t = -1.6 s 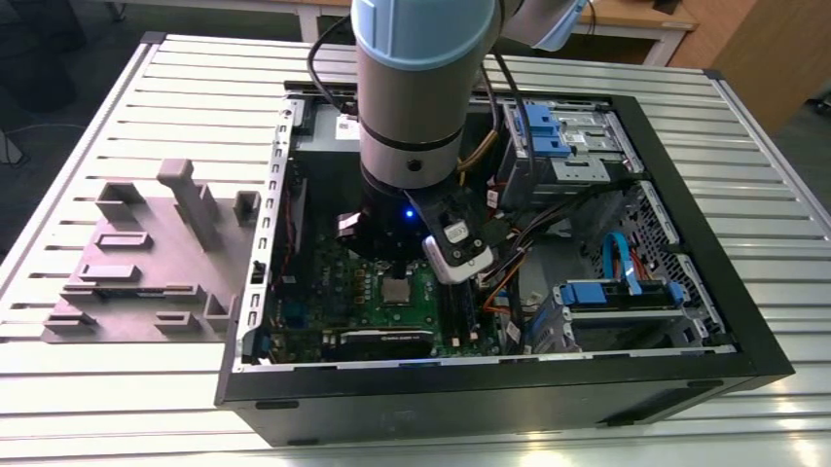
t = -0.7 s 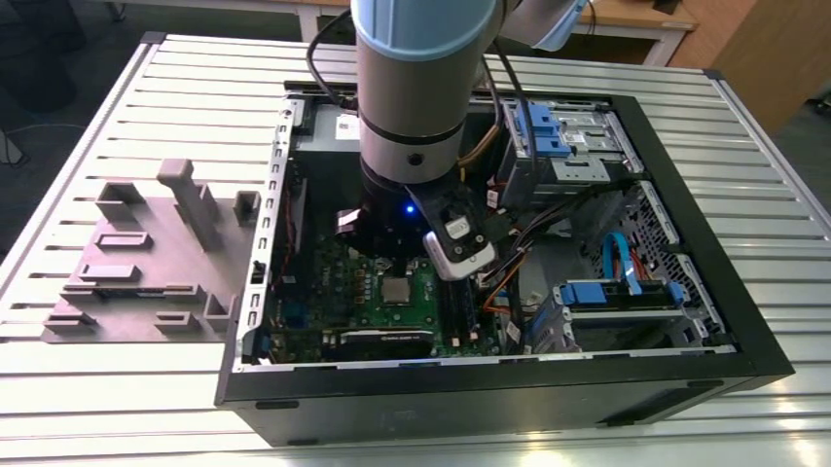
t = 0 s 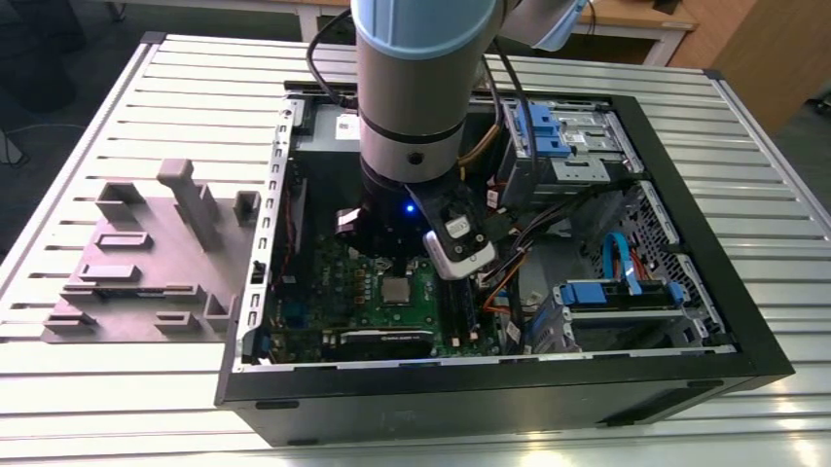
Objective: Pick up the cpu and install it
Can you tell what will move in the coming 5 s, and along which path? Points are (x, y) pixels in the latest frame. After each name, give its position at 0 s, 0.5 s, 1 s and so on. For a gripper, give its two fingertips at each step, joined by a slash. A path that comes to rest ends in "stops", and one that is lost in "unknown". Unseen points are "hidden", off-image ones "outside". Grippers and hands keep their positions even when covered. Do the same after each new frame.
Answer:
gripper: (404, 276)/(403, 276) (404, 276)/(404, 276) (409, 275)/(409, 275) (414, 275)/(414, 275) (414, 276)/(414, 276) (414, 275)/(414, 275) (414, 275)/(414, 275) (416, 275)/(416, 275) (420, 272)/(420, 272) stops

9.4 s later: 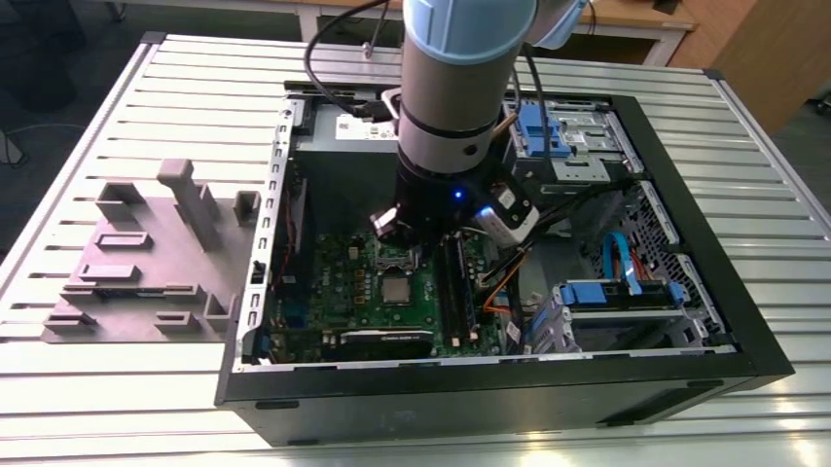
gripper: (428, 259)/(428, 259) (427, 256)/(427, 256) (426, 250)/(426, 250) (426, 247)/(425, 247) (425, 244)/(425, 244) stops

